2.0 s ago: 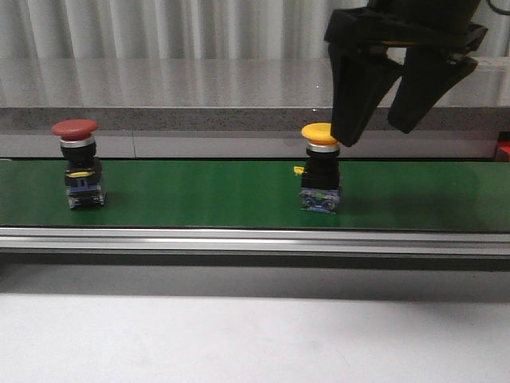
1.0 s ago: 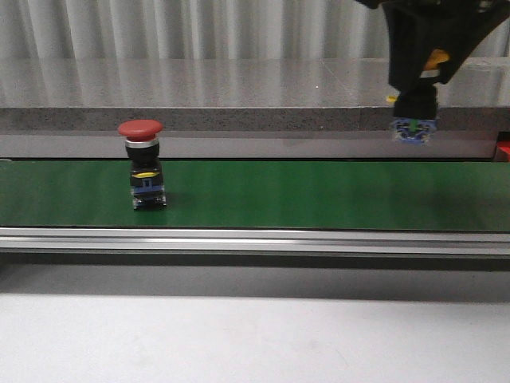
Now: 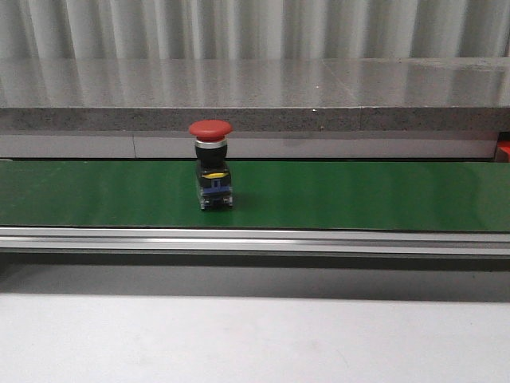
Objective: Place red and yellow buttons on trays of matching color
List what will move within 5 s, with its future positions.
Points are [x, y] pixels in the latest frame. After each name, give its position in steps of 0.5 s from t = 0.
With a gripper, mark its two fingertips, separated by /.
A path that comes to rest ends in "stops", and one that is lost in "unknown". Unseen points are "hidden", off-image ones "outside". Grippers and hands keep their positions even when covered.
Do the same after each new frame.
red push button: [212, 164] [243, 165] [275, 165] [309, 165] [342, 165] [376, 165] [410, 166] [448, 147] [481, 120] hidden hidden
robot's right gripper: outside outside outside outside outside [490, 110]/outside [419, 135]/[474, 137] [413, 152]/[442, 153] [481, 97]/outside outside outside

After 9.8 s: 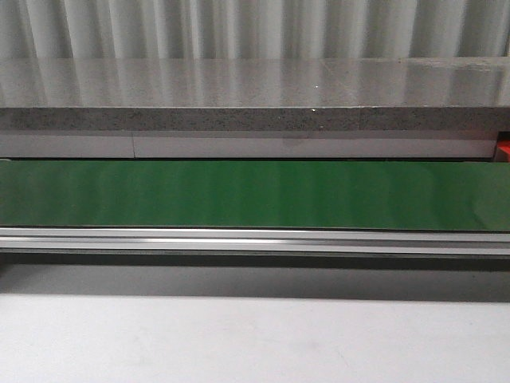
yellow push button: hidden hidden hidden hidden hidden hidden [1, 172] [8, 165] [31, 161] [61, 161] [91, 161]

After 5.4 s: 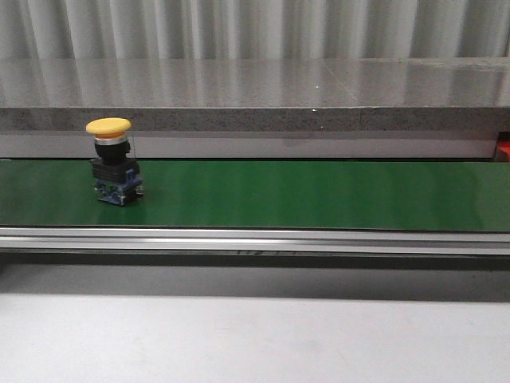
yellow push button: [115, 162] [147, 162] [178, 162] [209, 163] [241, 163] [270, 163] [302, 163] [323, 164] hidden hidden hidden
red push button: hidden hidden hidden hidden [8, 163] [30, 162] [59, 162] [90, 162] [121, 162] [152, 162] [184, 162]
robot's right gripper: outside outside outside outside outside outside [340, 121]/[389, 110] [310, 175]/[342, 164] [356, 123]/[380, 119] outside outside

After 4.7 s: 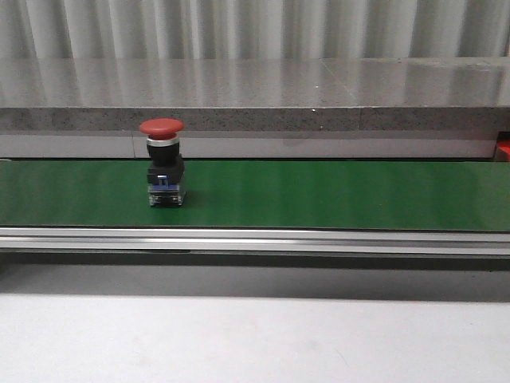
red push button: [164, 162] [197, 163] [228, 163] [260, 163] [292, 163] [326, 163] [361, 163] [395, 164] [427, 164] hidden hidden
robot's right gripper: outside outside outside outside outside outside [506, 36]/outside [418, 102]/[486, 112] [405, 165]/[456, 168] [441, 125]/[475, 127] outside

